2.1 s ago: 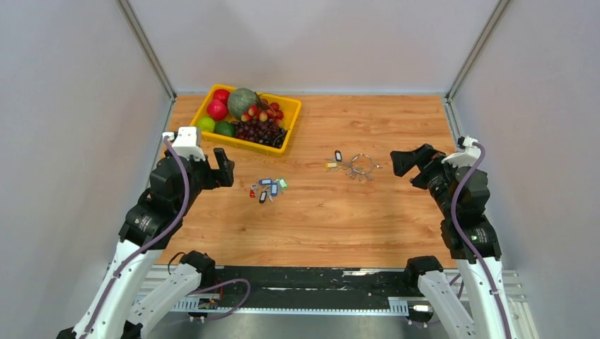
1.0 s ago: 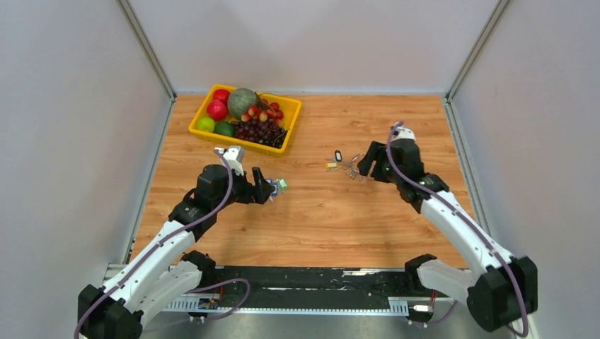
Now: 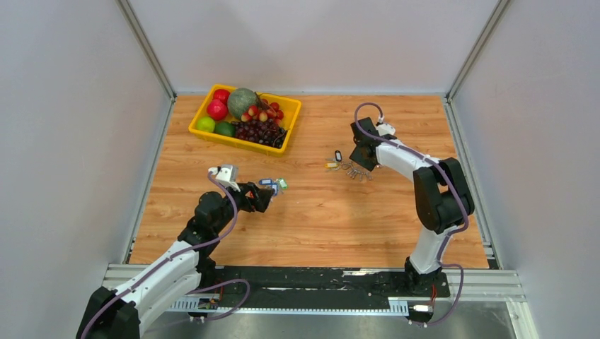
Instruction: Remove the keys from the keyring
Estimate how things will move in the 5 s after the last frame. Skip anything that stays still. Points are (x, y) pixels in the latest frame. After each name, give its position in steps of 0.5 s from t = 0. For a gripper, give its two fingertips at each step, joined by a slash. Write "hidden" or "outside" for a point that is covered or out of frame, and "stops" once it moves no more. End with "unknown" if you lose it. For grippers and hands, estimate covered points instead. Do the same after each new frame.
large metal keyring: (361, 167) (361, 167) (356, 167) (349, 162) (349, 154) stops
key with yellow tag: (331, 166) (331, 166) (335, 169) (340, 174) (339, 176) (340, 181) (341, 183) (341, 179) stops
key with black tag: (337, 156) (337, 156) (343, 164) (349, 175) (343, 174) (343, 179) (343, 181) (344, 177) stops
robot's left gripper: (253, 184)/(273, 189) (253, 183)/(273, 187) (254, 183)/(274, 189) (266, 188)/(283, 196) (299, 183)/(314, 198) (314, 174)/(327, 197) (327, 173)/(334, 193) (330, 175)/(335, 194) (336, 172)/(341, 188) (342, 173)/(344, 183) (343, 179)/(345, 183)
robot's right gripper: (357, 160)/(365, 165) (356, 165)/(363, 169) (360, 168)/(360, 168) (357, 147)/(357, 147) (354, 133)/(354, 133) (355, 129)/(355, 129) (354, 131)/(354, 131) stops

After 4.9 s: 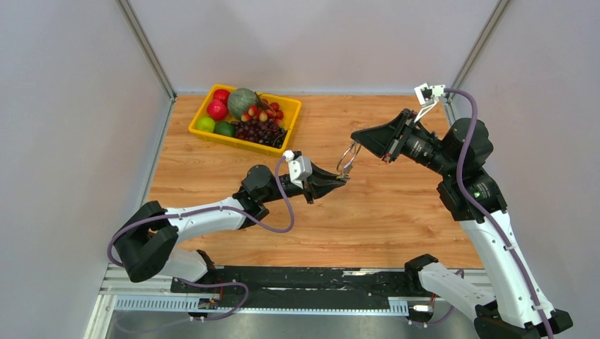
large metal keyring: (348, 157) (348, 159) (349, 159) (348, 165) (345, 180) (326, 195) (309, 196) (300, 195) (304, 201) (307, 205) (305, 206)
key with yellow tag: (341, 178) (341, 179) (340, 181) (337, 178) (324, 174) (308, 176) (300, 180) (297, 184) stops
key with black tag: (345, 173) (344, 177) (345, 180) (346, 181) (346, 190) (338, 205) (307, 207) (291, 204) (301, 211) (307, 218) (306, 220)
robot's left gripper: (344, 178)/(345, 182) (339, 178)/(342, 185) (338, 176)/(341, 186) (340, 180)/(341, 182) (325, 172)/(325, 172) (304, 175)/(304, 175) (301, 182)/(301, 182) (301, 186)/(301, 186) stops
robot's right gripper: (353, 134)/(353, 134) (353, 135)/(353, 135) (353, 135)/(353, 135) (352, 135)/(352, 135) (354, 162)/(355, 162) (344, 184)/(357, 174) (333, 193)/(339, 180) (308, 202)/(313, 187) (308, 199)/(313, 184) (308, 191)/(310, 185) (306, 191)/(309, 183)

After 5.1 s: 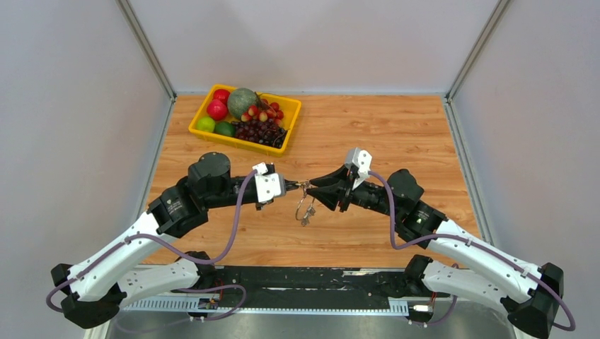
large metal keyring: (305, 206) (302, 201) (307, 197) (310, 186) (310, 180) (312, 173) stops
key with yellow tag: (296, 184) (296, 183) (307, 188) (315, 200) (304, 203) (308, 198) (309, 197) stops
key with black tag: (305, 221) (299, 211) (311, 208) (312, 196) (307, 194) (309, 187) stops
robot's left gripper: (298, 186)/(298, 186) (299, 186)/(299, 186) (296, 181)/(298, 189) (295, 178)/(300, 198) (294, 175)/(304, 197) (297, 175)/(310, 199) (310, 185)/(314, 195) (310, 185)/(315, 197) (314, 188)/(319, 203) (319, 195)/(320, 198) (318, 193)/(320, 200)
robot's right gripper: (306, 190)/(309, 182) (305, 189)/(307, 185) (307, 181)/(307, 181) (310, 171)/(310, 171) (313, 166)/(313, 166) (318, 151)/(318, 151) stops

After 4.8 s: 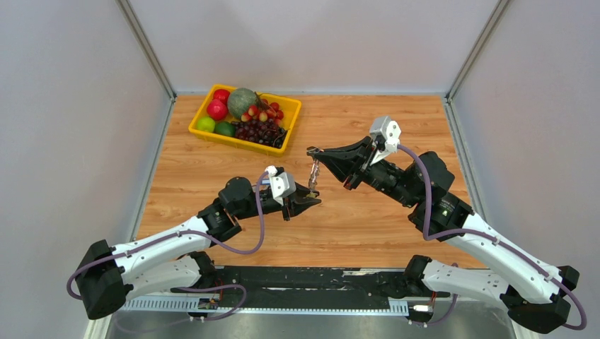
large metal keyring: (314, 171) (314, 172) (314, 172) (319, 179) (317, 191) (296, 194) (272, 197) (274, 191) (286, 196) (288, 192) (294, 204)
key with yellow tag: (312, 196) (312, 195) (313, 194) (311, 190) (304, 181) (297, 175) (275, 169) (271, 161) (278, 164) (284, 170) (289, 175)
key with black tag: (312, 185) (313, 185) (314, 185) (317, 190) (314, 202) (297, 210) (269, 218) (272, 216) (284, 218) (285, 200) (288, 217)
robot's left gripper: (319, 193)/(321, 200) (317, 192)/(318, 198) (317, 193)/(319, 199) (316, 195)/(316, 195) (296, 176)/(296, 176) (275, 172)/(275, 172) (272, 163)/(272, 163) (270, 154)/(270, 154) (279, 159)/(279, 159) (287, 168)/(287, 168) (293, 174)/(293, 174)
robot's right gripper: (316, 153)/(316, 153) (316, 153)/(316, 153) (318, 152)/(318, 152) (321, 152)/(321, 152) (341, 190)/(354, 176) (325, 208)/(335, 191) (310, 207)/(317, 186) (308, 200)/(315, 180) (304, 196)/(312, 176) (296, 200)/(300, 179) (293, 199)/(296, 181)

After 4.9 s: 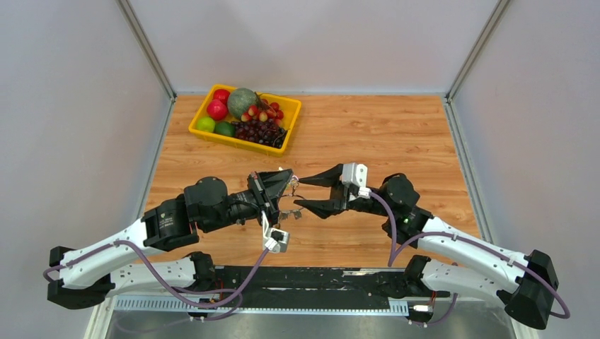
key with black tag: (285, 215) (311, 228) (291, 204) (287, 204) (289, 223) (295, 215) (291, 215) (290, 225) (291, 222) (297, 209) (302, 209)
robot's right gripper: (294, 200)/(297, 180) (291, 197)/(293, 183) (292, 194)/(292, 189) (291, 198)/(292, 188) (291, 197)/(292, 191) (291, 202)/(292, 188) (291, 202)/(292, 193) (291, 199)/(292, 196) (291, 193)/(291, 191) (296, 186)/(296, 185) (298, 185)/(299, 185)

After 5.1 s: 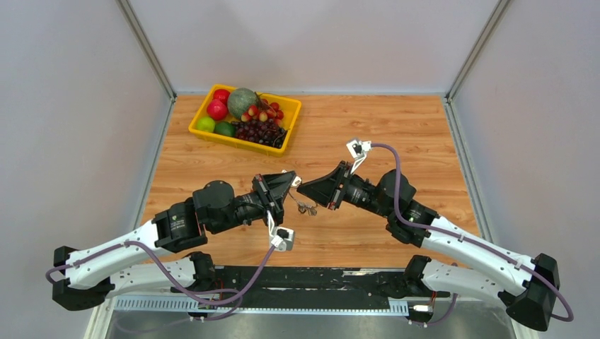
large metal keyring: (302, 199) (306, 204) (315, 181) (360, 173) (370, 175) (367, 178) (335, 187) (321, 182) stops
key with yellow tag: (293, 178) (297, 185) (307, 216) hidden hidden (266, 190) (266, 190) (266, 190) hidden hidden hidden
key with black tag: (303, 210) (307, 214) (307, 197) (346, 198) (355, 186) hidden (329, 202) (314, 203) (313, 196) stops
robot's left gripper: (296, 177)/(296, 177) (300, 187)/(300, 187) (306, 209)/(306, 209) (294, 151)/(294, 151) (273, 185)/(273, 185) (258, 181)/(281, 179) (267, 165)/(288, 172) (297, 174)/(307, 199) (308, 182)/(314, 210) (310, 186)/(314, 201) (313, 194)/(313, 195)
robot's right gripper: (299, 185)/(300, 185) (300, 191)/(301, 191) (308, 169)/(309, 169) (357, 158)/(358, 159) (372, 166)/(373, 166) (364, 170)/(365, 169) (331, 176)/(332, 176) (318, 171)/(319, 170) stops

